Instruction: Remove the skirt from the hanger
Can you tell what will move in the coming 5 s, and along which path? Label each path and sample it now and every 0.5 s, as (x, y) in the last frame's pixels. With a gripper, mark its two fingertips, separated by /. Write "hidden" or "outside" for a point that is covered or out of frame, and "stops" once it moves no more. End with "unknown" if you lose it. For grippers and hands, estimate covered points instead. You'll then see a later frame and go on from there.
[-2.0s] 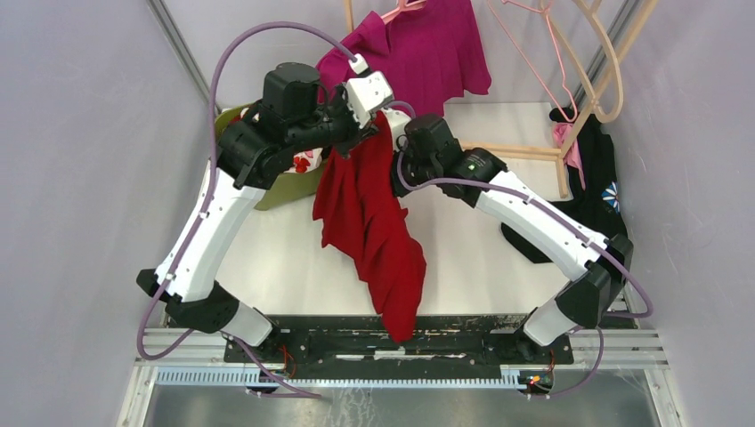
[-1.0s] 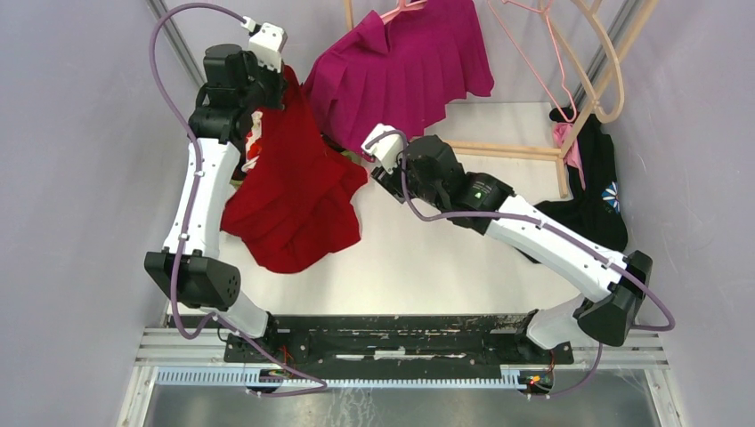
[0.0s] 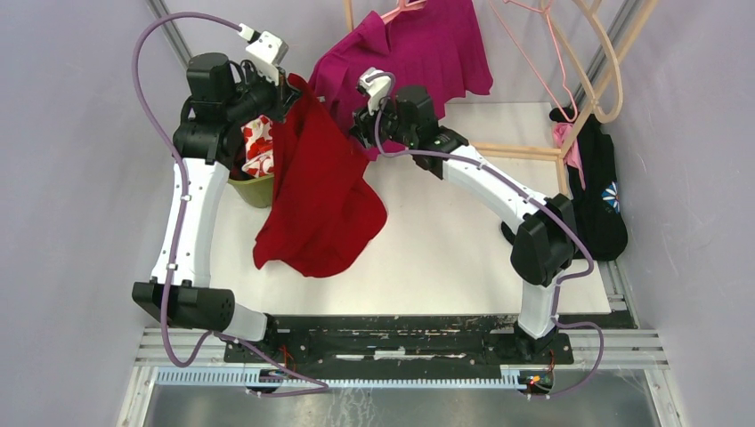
red skirt: (320, 191) (320, 191) (320, 192) (328, 192) (332, 192) (336, 191) (335, 196) (334, 201) (335, 199) (337, 196) (349, 191)
robot's left gripper: (300, 90)/(300, 90) (300, 91)/(300, 91) (306, 93)/(306, 93) (309, 98)/(309, 98) (309, 102)/(309, 102) (308, 102)/(308, 102) (313, 103)/(313, 103) stops
robot's right gripper: (349, 131)/(360, 120) (326, 159)/(333, 149) (329, 190)/(336, 176) (348, 145)/(358, 132) (352, 117)/(364, 105) (349, 151)/(358, 142) (320, 180)/(327, 169) (330, 172)/(341, 159) (327, 168)/(338, 155) (340, 164)/(340, 164) (378, 105)/(378, 105)

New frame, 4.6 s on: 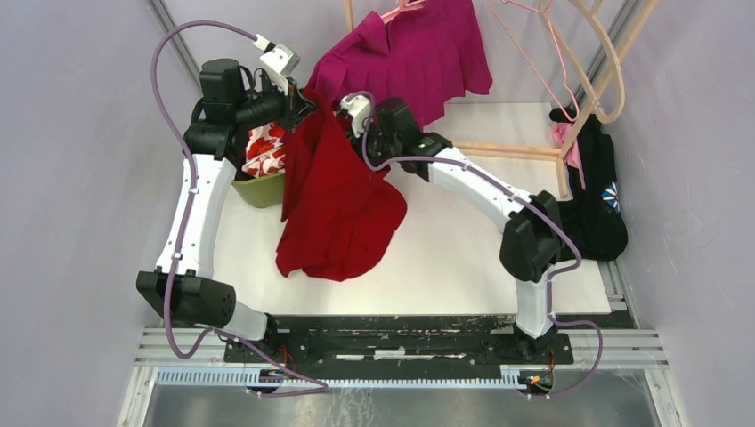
red skirt: (337, 196) (352, 190) (370, 187) (384, 205) (378, 219) (374, 229) (372, 233) stops
pink plastic hanger: hidden hidden (369, 146) hidden hidden hidden hidden (369, 196) hidden hidden hidden
robot's left gripper: (317, 105)/(317, 105) (317, 108)/(317, 108) (369, 123)/(369, 123) (373, 145)/(373, 145) (367, 150)/(367, 150) (365, 162)/(365, 162) (355, 192)/(355, 192) (350, 204)/(350, 204) stops
robot's right gripper: (347, 158)/(347, 158) (378, 102)/(378, 102) (369, 106)/(369, 106) (373, 126)/(373, 126) (378, 165)/(388, 157) (387, 160)/(400, 148) (389, 185)/(400, 176) (393, 195)/(404, 185) (362, 193)/(374, 182) (370, 178)/(383, 168) (376, 170)/(377, 169)

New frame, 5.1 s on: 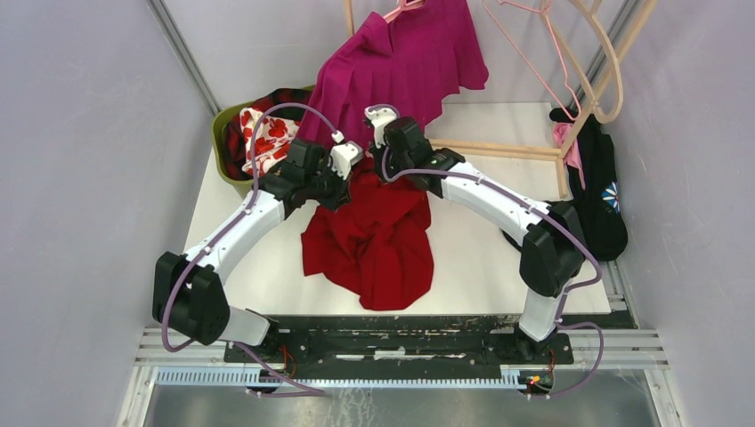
red skirt: (370, 237) (387, 239) (410, 236) (433, 232) (454, 237) (446, 243) (447, 244) (447, 244) (449, 241) (450, 245) (452, 256)
pink plastic hanger: hidden (399, 195) (414, 191) (434, 189) (440, 199) (436, 205) (435, 209) (435, 209) (438, 207) (440, 210) (443, 216)
robot's left gripper: (350, 199)/(350, 199) (359, 167)/(359, 167) (375, 145)/(375, 145) (374, 168)/(374, 168) (403, 191)/(404, 192) (381, 158)/(392, 175) (402, 163)/(412, 178) (409, 180)/(418, 195) (418, 182)/(418, 182) (367, 94)/(367, 94) (388, 135)/(396, 146)
robot's right gripper: (377, 169)/(377, 169) (401, 184)/(401, 183) (425, 188)/(426, 187) (455, 180)/(456, 180) (463, 181)/(463, 181) (455, 186)/(456, 186) (454, 192)/(454, 192) (454, 192)/(454, 191) (456, 194)/(456, 194) (458, 200)/(459, 199) (461, 203)/(461, 202)

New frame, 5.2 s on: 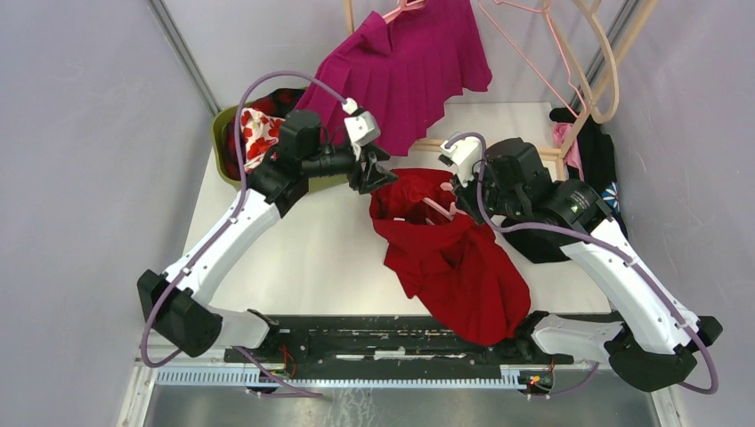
red skirt: (452, 256) (453, 253) (452, 252) (440, 239) (416, 208) (433, 224) (464, 231) (460, 229) (449, 224) stops
pink plastic hanger: (442, 216) (443, 212) (443, 210) (437, 198) (421, 175) (430, 179) (447, 179) (445, 178) stops
robot's left gripper: (391, 158)/(399, 177) (402, 189)/(411, 208) (399, 171)/(414, 189) (399, 164)/(399, 164) (362, 105)/(362, 105) (385, 148)/(385, 148) (415, 181)/(415, 181) (400, 159)/(415, 174) (400, 129)/(420, 154) (418, 146)/(435, 179) (425, 157)/(436, 191)
robot's right gripper: (458, 202)/(458, 201) (457, 198)/(457, 198) (456, 201)/(456, 201) (456, 201)/(457, 200) (455, 192)/(455, 192) (456, 183)/(456, 183) (436, 136)/(436, 135) (434, 126)/(434, 126) (424, 125)/(425, 125) stops

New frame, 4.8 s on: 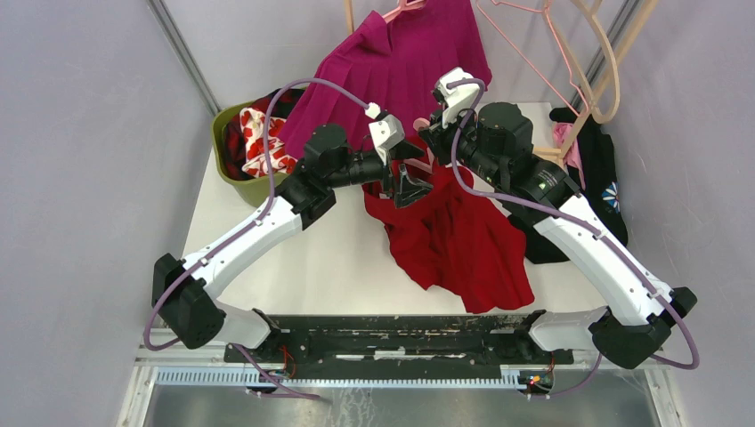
red skirt: (454, 228) (452, 228) (454, 228) (455, 227) (446, 212) (442, 222) (436, 215) (425, 186) (411, 187) (361, 136) (270, 99)
pink plastic hanger: (439, 177) (439, 177) (440, 177) (441, 176) (435, 158) (433, 159) (438, 150) (470, 160) (493, 181) (510, 196) (506, 198)
robot's left gripper: (427, 155)/(438, 188) (424, 161)/(433, 196) (430, 176)/(438, 203) (444, 185)/(444, 185) (467, 196)/(467, 196) (483, 225)/(483, 225) (488, 229)/(488, 229) (447, 251)/(447, 251) (419, 134)/(419, 134) (322, 24)/(322, 24) outside
robot's right gripper: (422, 128)/(423, 128) (423, 128)/(424, 127) (424, 127)/(425, 127) (424, 126)/(425, 126) (407, 105)/(408, 105) (405, 112)/(406, 112) (403, 95)/(404, 94) (445, 84)/(445, 84) (479, 104)/(479, 104) (508, 116)/(508, 116) (496, 121)/(497, 121)

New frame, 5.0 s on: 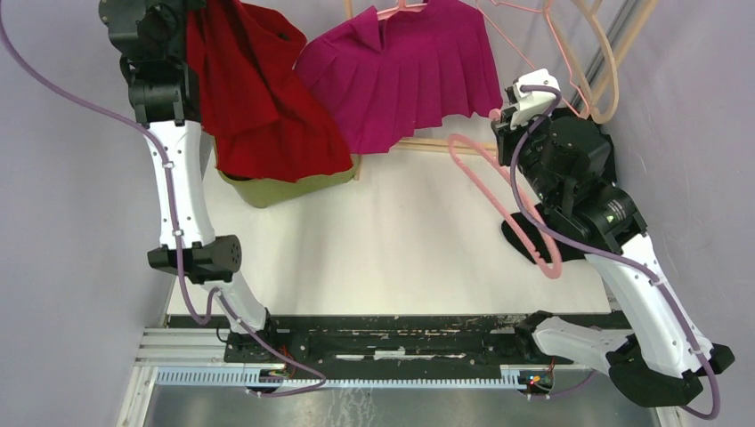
red skirt: (263, 97) (261, 112) (257, 99) (267, 104) (275, 126) (271, 127) stops
pink plastic hanger: (506, 198) (498, 190) (494, 186) (494, 186) (493, 188) (493, 188) (493, 189) (494, 179) (497, 160) (488, 132) (480, 114)
magenta pleated skirt: (399, 77) (392, 79) (389, 80) stops
robot's left gripper: outside outside outside outside (275, 102)/(275, 102) (277, 126)/(277, 126) (287, 141)/(289, 141) (266, 115)/(297, 116) (279, 87)/(310, 97) (397, 95)/(417, 112) (461, 118)/(482, 134)
robot's right gripper: (496, 120)/(497, 120) (480, 114)/(480, 114) (476, 113)/(476, 113) (480, 116)/(481, 116) (478, 117)/(479, 117) (477, 117)/(478, 117) (482, 116)/(483, 116) (483, 116)/(484, 116) (493, 95)/(494, 95) (482, 54)/(483, 54) (477, 35)/(478, 35)

